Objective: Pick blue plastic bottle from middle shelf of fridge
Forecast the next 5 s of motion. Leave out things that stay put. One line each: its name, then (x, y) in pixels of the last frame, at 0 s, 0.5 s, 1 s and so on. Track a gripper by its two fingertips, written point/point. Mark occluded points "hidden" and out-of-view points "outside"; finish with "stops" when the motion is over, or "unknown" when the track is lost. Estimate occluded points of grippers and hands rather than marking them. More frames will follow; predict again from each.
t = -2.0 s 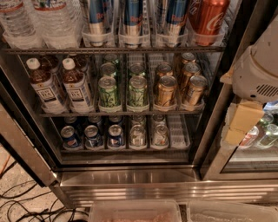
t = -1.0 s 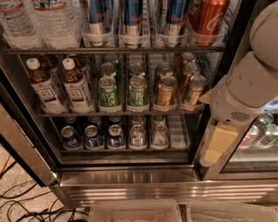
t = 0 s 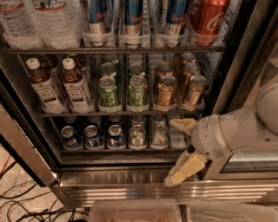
robot gripper with yellow fingers: (171, 122)/(168, 183) (163, 122)/(155, 180) (156, 122)/(142, 177) (154, 119)/(136, 174) (152, 116)/(130, 171) (152, 108)/(116, 158) (139, 93)/(88, 147) (124, 86)/(75, 141) (122, 87)/(77, 135) (122, 91)/(77, 138) (123, 97)/(76, 140)

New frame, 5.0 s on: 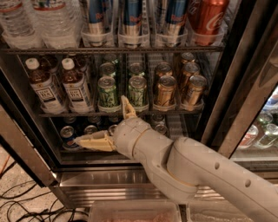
robot gripper with yellow fingers: (123, 97)/(76, 140) (123, 100)/(75, 140) (119, 100)/(69, 138) (113, 97)/(61, 136) (111, 98)/(56, 135) (99, 104)/(69, 124) (86, 110)/(82, 113) (86, 110)/(81, 113) (86, 110)/(82, 113) (87, 109)/(79, 113) (91, 106)/(75, 116)

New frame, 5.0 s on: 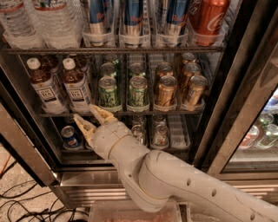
robot gripper with yellow fingers: (91, 106)/(75, 116) (94, 104)/(72, 118) (97, 103)/(69, 120) (99, 99)/(68, 119) (100, 91)/(71, 110) (99, 85)/(71, 103) (93, 81)/(66, 100) (89, 81)/(60, 101) (86, 81)/(58, 101) (86, 81)/(60, 98) (85, 81)/(63, 96)

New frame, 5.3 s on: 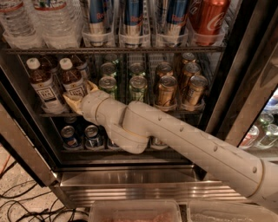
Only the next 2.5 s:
plastic tea bottle with white cap: (75, 86) (71, 85) (64, 85) (62, 88) (73, 98) (85, 107)
robot gripper with yellow fingers: (85, 81)/(64, 95) (82, 77)/(60, 94) (76, 76)/(53, 95) (73, 79)/(50, 100) (84, 88)/(61, 109) (95, 97)/(72, 118)

